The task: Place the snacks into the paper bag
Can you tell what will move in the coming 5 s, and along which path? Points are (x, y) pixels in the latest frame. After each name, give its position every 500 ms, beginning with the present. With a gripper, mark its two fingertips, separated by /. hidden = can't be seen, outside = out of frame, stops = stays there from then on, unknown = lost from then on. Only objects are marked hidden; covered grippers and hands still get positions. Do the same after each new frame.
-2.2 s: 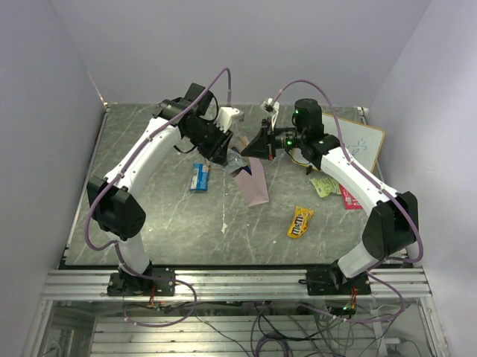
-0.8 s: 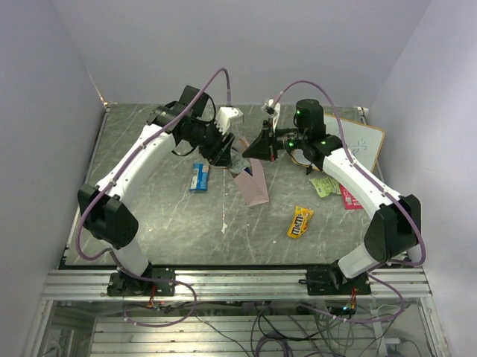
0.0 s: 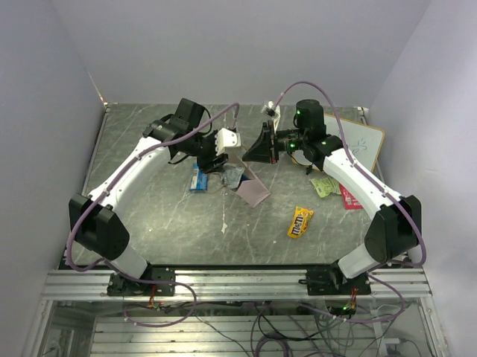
silver snack packet: (232, 176) (234, 176) (236, 176) (239, 173) (235, 172) (234, 169) (235, 166) (235, 163) (233, 162) hidden hidden
dark blue snack packet: (243, 178) (245, 177) (245, 177) hidden hidden (237, 178) (236, 175) (236, 175) (238, 175) (233, 179) (242, 182)
robot's left gripper: (225, 157)/(226, 171) (221, 154)/(222, 171) (228, 165)/(229, 183) (224, 158)/(230, 180) (224, 157)/(232, 178) (218, 155)/(229, 174) (216, 152)/(228, 169) (221, 151)/(228, 161) (228, 156)/(231, 162) (231, 160)/(234, 166) (224, 160)/(228, 171)

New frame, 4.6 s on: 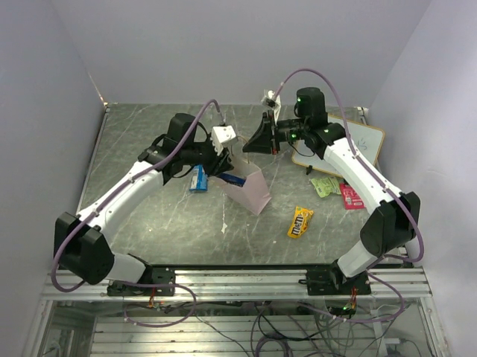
pink paper bag: (245, 184) (247, 181) (256, 179) (259, 176) (260, 176) (261, 176) (260, 177) (260, 177) (256, 178) (253, 178) (249, 178)
silver snack packet: hidden hidden (257, 177) (259, 172) (257, 173) (258, 173) (256, 173) (258, 173) (253, 172) (250, 169) (246, 165)
brown and white snack bar: hidden (216, 147) (216, 147) (216, 147) (216, 147) (216, 147) (216, 149) (213, 141) (209, 126) (215, 129) (224, 145)
dark blue snack packet: (232, 180) (246, 183) (247, 179) (244, 171) (245, 169) (248, 171) (246, 169) (247, 169) (242, 167) (240, 164) (238, 162)
robot's left gripper: (231, 161)/(233, 168) (220, 153)/(225, 166) (199, 136)/(212, 147) (201, 143)/(212, 153) (198, 143)/(209, 151) (201, 147)/(209, 152) (207, 152)/(207, 152) (203, 143)/(203, 143) (192, 122)/(192, 122) (197, 125)/(197, 125) (206, 138)/(206, 138)
robot's right gripper: (243, 149)/(243, 148) (246, 157)/(246, 157) (258, 150)/(258, 149) (262, 146)/(262, 145) (262, 147)/(262, 146) (261, 147)/(262, 146) (261, 147)/(262, 146) (260, 148)/(261, 147) (255, 148)/(256, 148) (251, 146)/(251, 145) (248, 145)/(249, 144)

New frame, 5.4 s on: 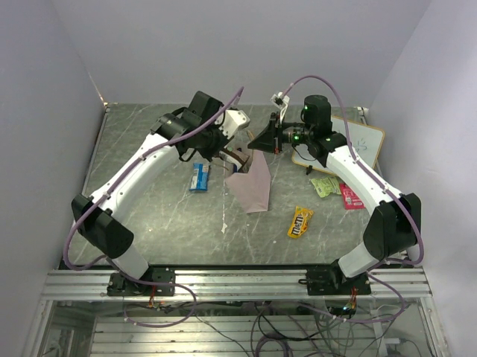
pink paper bag: (249, 178) (248, 178) (250, 178) (255, 178) stops
light blue snack packet: (199, 177) (199, 177) (199, 177) (199, 177) (199, 177) (199, 177) (199, 177) (199, 177) (198, 176) (189, 150) (198, 131)
dark blue snack packet: (237, 166) (237, 166) (238, 167) (244, 166) (249, 166) (247, 166) stops
robot's left gripper: (218, 153)/(218, 153) (221, 152)/(221, 152) (229, 154)/(231, 156) (232, 157)/(238, 168) (182, 139)/(196, 150) (181, 172)/(193, 182) (190, 185)/(199, 194) (192, 186)/(197, 191) (193, 188)/(193, 188) (183, 161)/(183, 161) (195, 138)/(195, 138)
robot's right gripper: (248, 145)/(248, 145) (248, 146)/(249, 145) (248, 146)/(249, 146) (253, 148)/(254, 148) (257, 152)/(257, 151) (259, 150)/(259, 149) (262, 148)/(262, 147) (261, 147)/(262, 147) (261, 148)/(262, 147) (261, 147)/(261, 147) (255, 148)/(255, 147)

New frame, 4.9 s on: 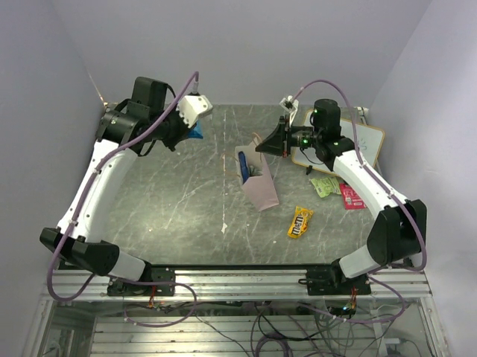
pink paper bag: (257, 176) (252, 177) (255, 180) (257, 180) (254, 181) (259, 185) stops
light blue snack packet: (193, 127) (220, 147) (236, 166) (238, 173) (241, 175) (243, 179) (247, 180) (248, 177) (247, 177) (247, 179) (247, 182)
dark blue snack packet: (244, 167) hidden (244, 176) (245, 177) hidden hidden hidden (244, 188) stops
robot's left gripper: (189, 137)/(189, 137) (219, 152)/(219, 152) (227, 176)/(227, 176) (228, 184)/(228, 184) (231, 187)/(231, 187) (234, 192)/(234, 192) (238, 193)/(238, 193) (241, 187)/(241, 188) (239, 187)/(239, 188) (238, 185)/(238, 187) (238, 175)/(239, 180)
robot's right gripper: (256, 148)/(256, 148) (253, 144)/(254, 144) (254, 148)/(254, 147) (254, 150)/(254, 150) (254, 149)/(254, 149) (254, 154)/(254, 153) (254, 160)/(254, 159) stops

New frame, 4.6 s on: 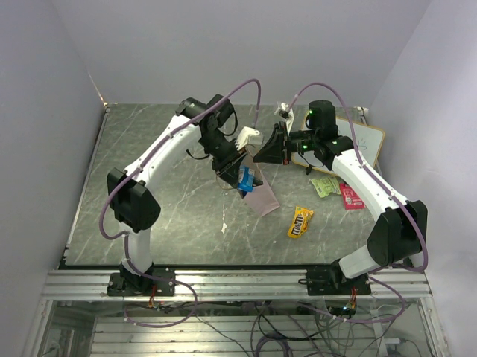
light blue snack packet: (247, 179) (247, 182) (246, 184) (245, 184) (249, 187) (248, 183) (252, 182) (253, 181) (253, 184) (253, 187) (251, 190)
robot's left gripper: (238, 184)/(238, 187) (238, 174)/(240, 179) (238, 171)/(241, 177) (238, 172)/(241, 184) (239, 172)/(243, 183) (238, 170)/(243, 183) (241, 170)/(246, 181) (243, 171)/(247, 183) (244, 168)/(248, 178) (245, 172)/(250, 182) (248, 179)/(253, 189)

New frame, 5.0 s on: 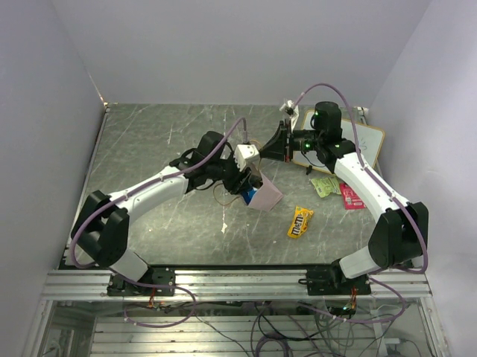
pink paper bag: (260, 185) (262, 181) (260, 175) (257, 159) (259, 155) (255, 158) (256, 159) (256, 160) (256, 161) (256, 162) (253, 160)
light blue snack packet: (251, 190) (260, 178) (260, 172) (255, 160) hidden hidden hidden hidden hidden hidden hidden
dark blue snack packet: (245, 193) (254, 182) (250, 173) (244, 151) (247, 140) (249, 141) stops
robot's left gripper: (248, 179)/(252, 190) (247, 159)/(253, 173) (233, 139)/(246, 157) (206, 124)/(225, 132) (213, 133)/(230, 138) (222, 143)/(238, 144) (228, 146)/(242, 148) (231, 147)/(240, 148) (234, 147)/(240, 147) (238, 149)/(242, 149) (242, 146)/(243, 147)
robot's right gripper: (257, 154)/(257, 153) (258, 153)/(259, 152) (260, 144)/(261, 143) (265, 124)/(266, 124) (265, 122)/(265, 122) (263, 128)/(264, 128) (260, 131)/(261, 131) (259, 135)/(259, 135) (258, 137)/(258, 136) stops

